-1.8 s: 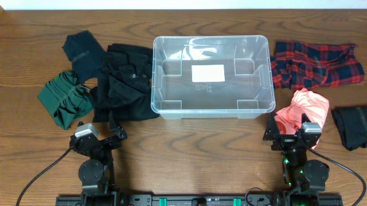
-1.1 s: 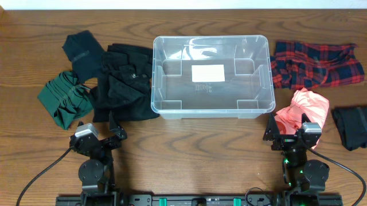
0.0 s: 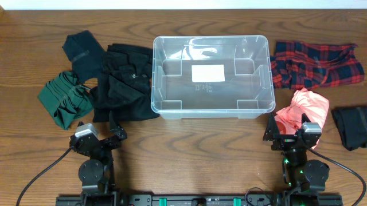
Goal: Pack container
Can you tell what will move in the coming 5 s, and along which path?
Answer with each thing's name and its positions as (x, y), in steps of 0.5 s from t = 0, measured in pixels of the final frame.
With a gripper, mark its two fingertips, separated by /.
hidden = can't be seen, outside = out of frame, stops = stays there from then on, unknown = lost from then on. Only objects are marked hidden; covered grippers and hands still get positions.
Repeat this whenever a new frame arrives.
robot's left gripper: (82, 122)/(111, 113) (82, 122)/(111, 113) (82, 122)/(111, 113) (83, 122)/(112, 113) (93, 119)/(120, 113) (92, 107)/(121, 99) (90, 70)/(122, 69) (90, 76)/(119, 80) (98, 81)/(124, 84) (98, 83)/(124, 83) (112, 87)/(116, 87)

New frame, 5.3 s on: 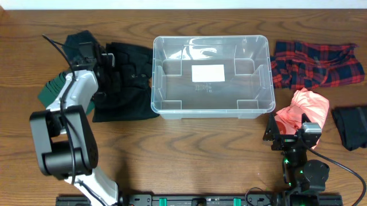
large black garment: (125, 83) (112, 53) (152, 49) (191, 61) (198, 67) (197, 71) (194, 74) (191, 77) (190, 79) stops
robot's left gripper: (112, 85)/(114, 85) (94, 54)/(97, 54) (135, 50)/(138, 50) (176, 66)/(178, 66) (182, 73)/(184, 73) (178, 74)/(189, 73) (177, 66)/(192, 68) (186, 61)/(187, 61) (193, 63)/(193, 63) (188, 70)/(189, 70) (179, 74)/(180, 74)

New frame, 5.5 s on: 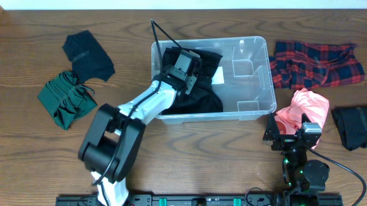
green folded garment: (67, 99) (67, 99) (67, 99) (67, 99) (67, 99) (67, 99) (67, 99) (67, 99) (67, 99) (69, 98) (71, 58)
robot's left gripper: (180, 73)/(181, 73) (176, 61)/(176, 61) (181, 83)/(181, 83) (183, 84)/(184, 84) (135, 57)/(135, 57) (61, 75)/(85, 65) (58, 92)/(79, 80) (64, 95)/(82, 84) (71, 102)/(84, 94) (76, 98)/(77, 98) (77, 64)/(78, 63)

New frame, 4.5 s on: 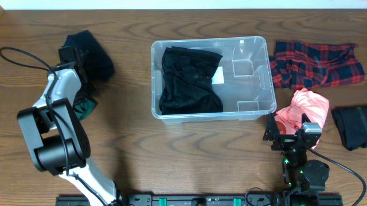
green folded garment: (69, 98) (71, 58) (174, 31) (237, 66) (246, 72) (238, 75) (236, 76) stops
robot's left gripper: (76, 98)/(77, 98) (77, 64)/(78, 63) (175, 44)/(176, 44) (237, 73)/(238, 74) (237, 71)/(237, 72) (233, 63)/(239, 82) (231, 54)/(242, 80) (230, 69)/(231, 69) (201, 61)/(202, 61) (208, 61)/(208, 61) (228, 84)/(228, 84)

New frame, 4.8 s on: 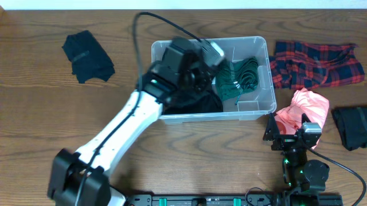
robot's left gripper: (217, 70)/(217, 70) (234, 93)/(234, 94) (236, 91)/(237, 92) (232, 84)/(232, 84) (230, 85)/(230, 85) (224, 81)/(224, 82) (218, 73)/(220, 76) (220, 75)/(227, 87) (250, 57)/(250, 57) (247, 75)/(248, 75) (246, 87)/(246, 88)

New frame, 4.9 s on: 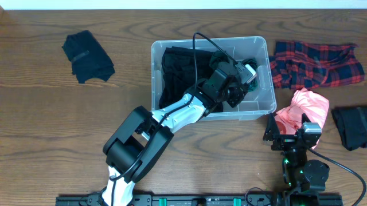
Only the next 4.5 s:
navy folded garment: (88, 57) (88, 57) (88, 57) (88, 57) (88, 57) (88, 57) (88, 57) (88, 57) (86, 51) (129, 48)
robot's left gripper: (246, 86)/(247, 86) (251, 77)/(252, 78) (251, 66)/(251, 67) (243, 81)/(244, 81) (240, 48)/(240, 48) (125, 22)/(136, 22) (82, 51)/(105, 46) (88, 68)/(103, 61) (92, 64)/(93, 64) (116, 44)/(118, 44)

